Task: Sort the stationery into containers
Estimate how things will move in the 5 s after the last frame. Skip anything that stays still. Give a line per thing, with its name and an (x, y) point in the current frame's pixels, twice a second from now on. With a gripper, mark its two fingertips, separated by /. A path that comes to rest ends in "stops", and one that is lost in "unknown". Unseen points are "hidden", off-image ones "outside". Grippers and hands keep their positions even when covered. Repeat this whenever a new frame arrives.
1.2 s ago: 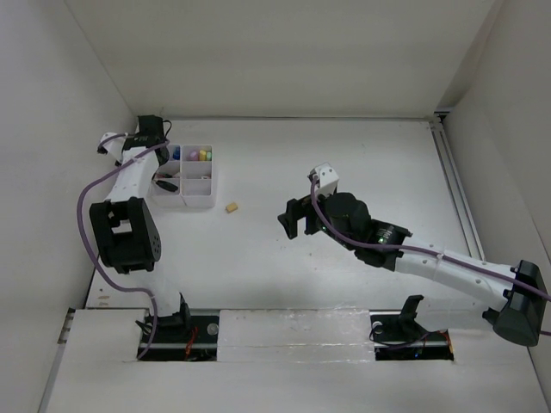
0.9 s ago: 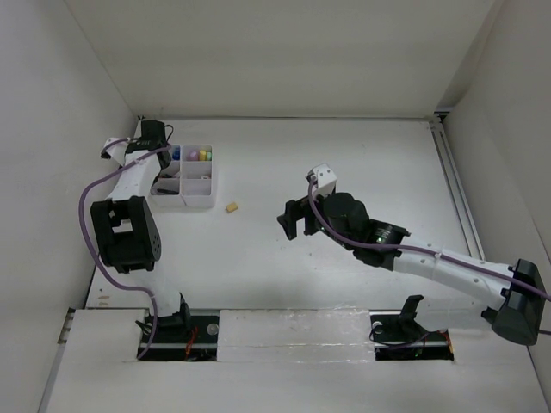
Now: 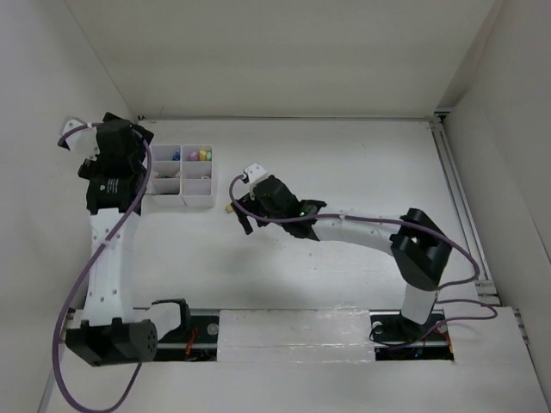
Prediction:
small yellow eraser: (231, 207) hidden hidden hidden (235, 204) (233, 198) (233, 191) (233, 188) (213, 184) (195, 181) (193, 181)
robot's left gripper: (118, 166)/(136, 133) (132, 199)/(157, 173) (133, 194)/(159, 169) (135, 192)/(161, 168) (195, 191)/(218, 179) (220, 187)/(233, 185) (226, 188)/(232, 186) (230, 187)/(232, 187) (215, 181)/(216, 180) (190, 178)/(191, 176) (189, 179)/(191, 177)
robot's right gripper: (240, 218)/(263, 201) (221, 210)/(242, 196) (225, 211)/(240, 201) (236, 212)/(243, 208) (234, 205)/(240, 198) (230, 206)/(235, 198) (226, 195)/(231, 186) (227, 194)/(232, 185) (229, 201)/(246, 175) (252, 210)/(273, 187) (261, 210)/(283, 188)

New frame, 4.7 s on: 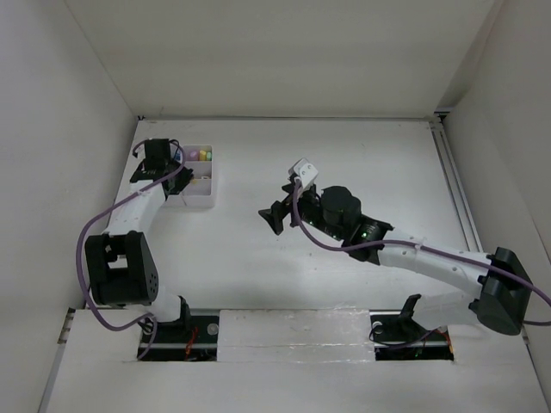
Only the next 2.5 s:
small yellow eraser: (193, 181) (193, 182) (193, 185) (194, 190) stops
robot's left gripper: (189, 179)/(191, 177) (190, 180)/(191, 178) (191, 184)/(192, 183) (190, 185)/(194, 179) (187, 183)/(195, 173) (138, 178)/(166, 155)
robot's right gripper: (258, 210)/(280, 188) (261, 211)/(284, 189) (261, 211)/(283, 190) (262, 213)/(284, 191) (265, 212)/(288, 191) (316, 187)/(350, 176)

